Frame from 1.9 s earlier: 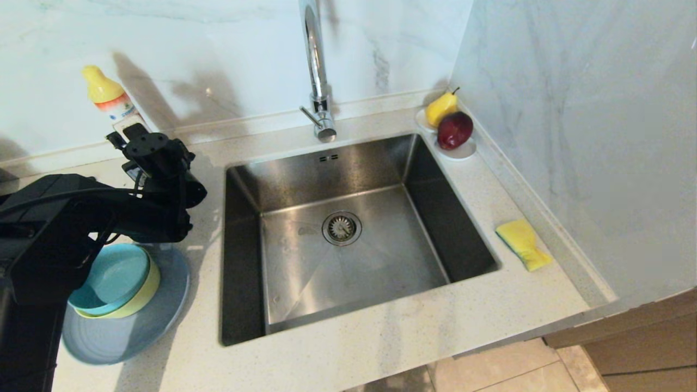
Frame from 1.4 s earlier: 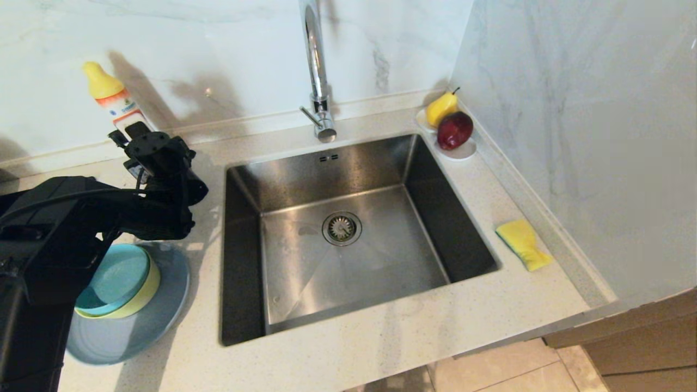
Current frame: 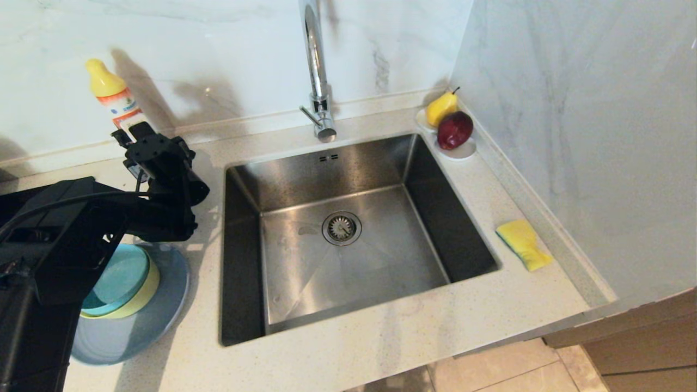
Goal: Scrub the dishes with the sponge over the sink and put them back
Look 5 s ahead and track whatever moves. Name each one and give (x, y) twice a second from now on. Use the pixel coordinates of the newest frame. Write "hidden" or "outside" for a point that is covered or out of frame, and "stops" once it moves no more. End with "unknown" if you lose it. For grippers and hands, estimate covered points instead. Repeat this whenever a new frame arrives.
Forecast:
robot's left gripper: (147, 146) (147, 149) (143, 144) (115, 118) (51, 64) (41, 68) (54, 180) (96, 228) (185, 162) (244, 128) (270, 115)

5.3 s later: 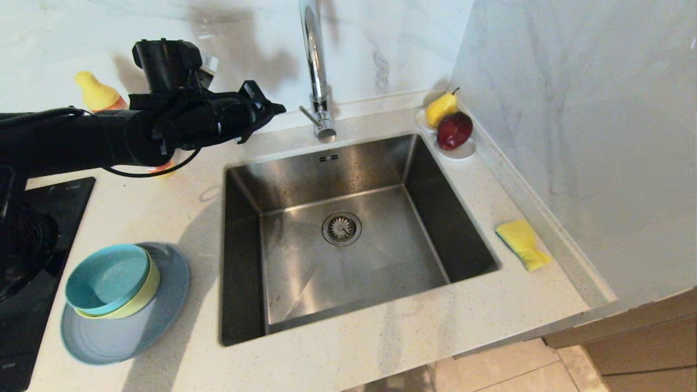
robot's left gripper: (272, 111) (273, 103) (280, 107) (289, 107) (294, 114) (294, 113) (289, 109) (284, 105) (287, 111) (289, 113) (286, 107)

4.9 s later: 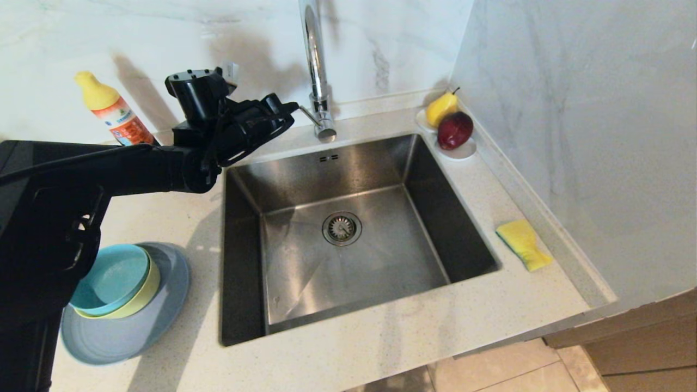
robot's left gripper: (287, 109) (289, 105) (295, 112) (297, 112) (287, 97) (290, 107) (293, 113) (294, 115) (295, 121) (290, 116) (252, 81)

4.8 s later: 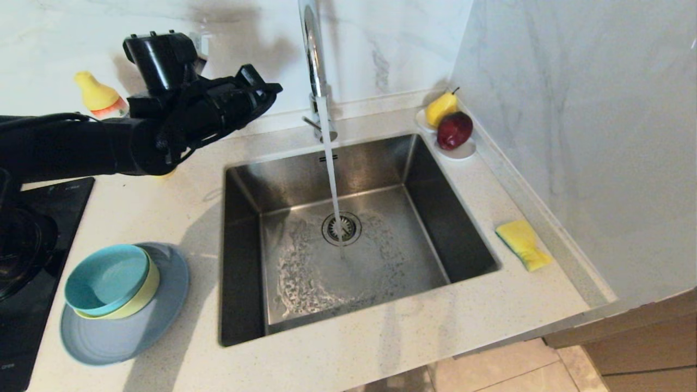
robot's left gripper: (269, 92) (204, 88) (62, 157) outside outside outside stops

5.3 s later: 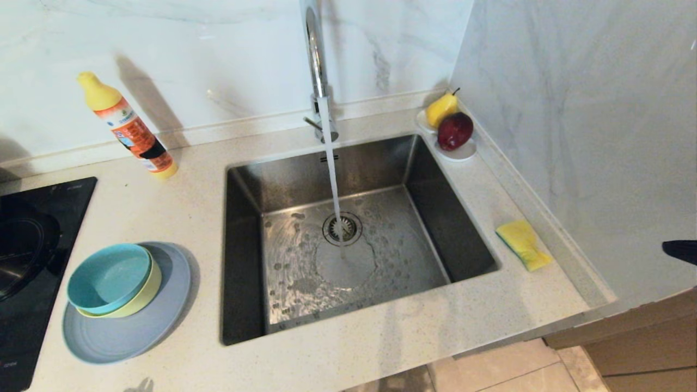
yellow and green sponge: (524, 244) (524, 244) (524, 244) (524, 244) (524, 244) (524, 244) (524, 244) (523, 244) (522, 244) (520, 243) (504, 249)
robot's right gripper: outside (605, 257) (574, 271) (563, 281) (550, 266) (541, 259) (539, 258) (537, 257) (538, 257) (550, 252) (542, 275)

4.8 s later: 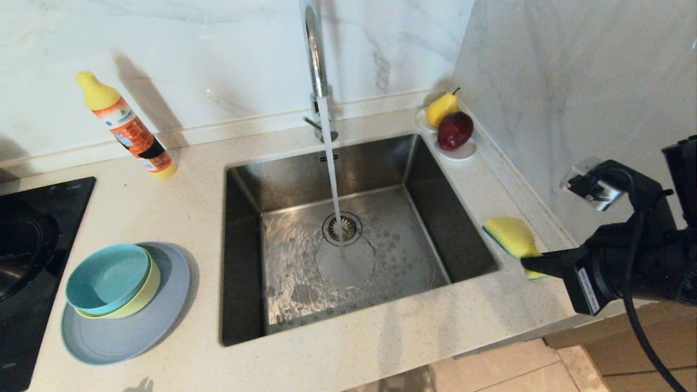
yellow and green sponge: (516, 245) (486, 255) (457, 265) (439, 275) (433, 279) stops
robot's left gripper: outside outside outside outside outside outside outside (19, 192) (53, 236) (68, 257) (85, 258)
robot's right gripper: (545, 263) (529, 295) (486, 292) (466, 299) (445, 304) (451, 304) stops

